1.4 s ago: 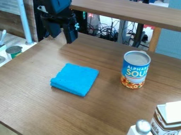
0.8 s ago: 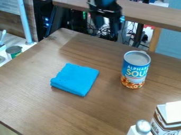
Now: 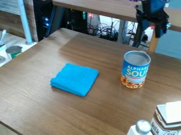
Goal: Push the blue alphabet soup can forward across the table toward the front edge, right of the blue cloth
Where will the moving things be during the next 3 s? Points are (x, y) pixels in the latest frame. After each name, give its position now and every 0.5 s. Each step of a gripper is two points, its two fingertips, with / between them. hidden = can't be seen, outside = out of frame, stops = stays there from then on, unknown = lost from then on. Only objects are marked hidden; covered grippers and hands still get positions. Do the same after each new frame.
blue alphabet soup can: (135, 70) (135, 70) (134, 71) (130, 73) (124, 78) (119, 85) (116, 88)
black robot gripper: (142, 31)/(158, 37) (149, 43)/(164, 52) (149, 56)/(163, 67) (140, 60)/(155, 71) (132, 60)/(147, 71) (125, 65)/(140, 77) (119, 68)/(134, 81)

